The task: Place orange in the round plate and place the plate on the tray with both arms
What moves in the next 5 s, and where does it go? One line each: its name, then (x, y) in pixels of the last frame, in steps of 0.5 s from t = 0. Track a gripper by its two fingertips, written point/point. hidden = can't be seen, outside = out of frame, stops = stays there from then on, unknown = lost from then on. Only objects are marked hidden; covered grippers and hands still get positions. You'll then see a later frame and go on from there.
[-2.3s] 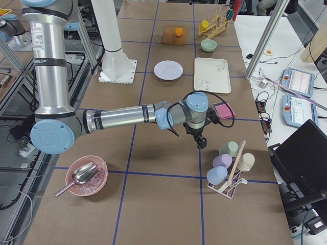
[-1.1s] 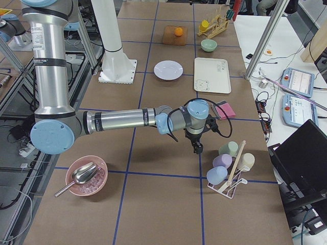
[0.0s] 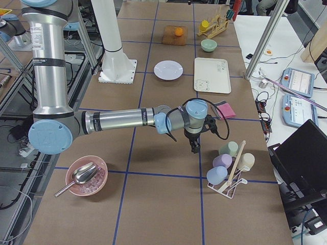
orange: (178, 32) (178, 32) (178, 32) (178, 32) (178, 32) (178, 32) (178, 32) (178, 32) (179, 32) (180, 33) (180, 40)
robot's left gripper: (193, 0)/(191, 4) outside/(191, 3) outside/(192, 3) (193, 7)/(191, 11) (188, 19)/(185, 22) (182, 24)/(180, 28) (180, 26)/(178, 31) (179, 28)/(177, 33) (180, 29)/(177, 34) (180, 31)/(178, 35) (184, 37)/(183, 40)
robot's right gripper: (187, 136)/(193, 150) (184, 133)/(188, 148) (182, 129)/(187, 143) (180, 124)/(185, 138) (180, 121)/(185, 134) stops

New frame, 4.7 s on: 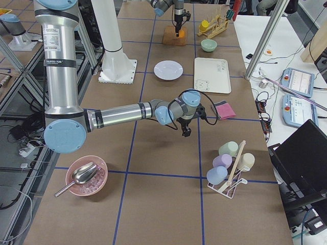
orange: (180, 33) (180, 44) (178, 54) (173, 64) (173, 68) (172, 69) (172, 69) (172, 69) hidden hidden hidden
robot's left gripper: (181, 32)/(179, 36) (183, 41)/(183, 44) (176, 53)/(175, 57) (172, 63)/(170, 68) (173, 65)/(171, 71) (172, 64)/(169, 70) (171, 57)/(168, 63) (177, 45)/(174, 51) (182, 41)/(179, 47) (185, 39)/(182, 45) (185, 39)/(183, 45)
robot's right gripper: (178, 121)/(183, 134) (178, 120)/(184, 133) (178, 118)/(184, 131) (180, 115)/(186, 128) (181, 113)/(187, 126) (180, 113)/(186, 126) (182, 109)/(188, 121) (188, 90)/(191, 102) (191, 78)/(190, 90) (186, 68)/(182, 80) (178, 66)/(174, 78)

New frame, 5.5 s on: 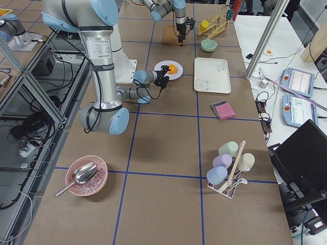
orange: (172, 69) (172, 69) (172, 69) (172, 68) (173, 67) (179, 62) (188, 60) (206, 63) (212, 66) (213, 68) (215, 70)
round white plate: (168, 70) (168, 70) (168, 70) (169, 69) (170, 68) (175, 62) (184, 59) (202, 62) (208, 65) (209, 67) (210, 69)
robot's left gripper: (185, 39)/(183, 46) (185, 39)/(183, 46) (185, 39)/(182, 46) (185, 39)/(182, 46) (185, 39)/(182, 46) (185, 39)/(182, 46) (185, 38)/(183, 44) (186, 30)/(183, 36) (192, 17)/(188, 22) (194, 13)/(189, 18) (194, 12)/(190, 17)
robot's right gripper: (171, 70)/(166, 81) (169, 73)/(165, 82) (167, 74)/(165, 81) (167, 74)/(165, 79) (166, 75)/(166, 75) (169, 69)/(169, 69) (179, 64)/(179, 64) (197, 68)/(197, 68) (204, 70)/(204, 70) (205, 73)/(204, 73) (204, 73)/(203, 74)

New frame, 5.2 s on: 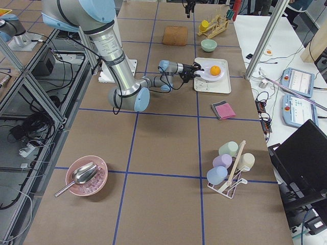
robot's left gripper: (194, 12)/(190, 17) (194, 11)/(190, 17) (195, 10)/(190, 15) (195, 8)/(190, 13) (195, 6)/(189, 11) (194, 4)/(188, 9) (192, 2)/(187, 5) outside/(186, 3) stops
robot's right gripper: (204, 71)/(201, 75) (196, 64)/(191, 75) (191, 70)/(188, 83) (197, 84)/(199, 98) (193, 111)/(200, 124) (193, 138)/(205, 150) (189, 138)/(201, 151) (186, 136)/(198, 150) (186, 136)/(197, 149) (185, 136)/(195, 150) (184, 135)/(193, 150)

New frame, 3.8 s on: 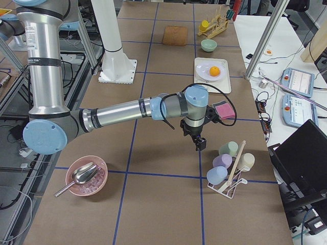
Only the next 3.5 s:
robot's right gripper: (186, 136)/(197, 149) (185, 136)/(196, 150) (184, 136)/(194, 150) (182, 136)/(190, 152) (182, 137)/(188, 153) stops

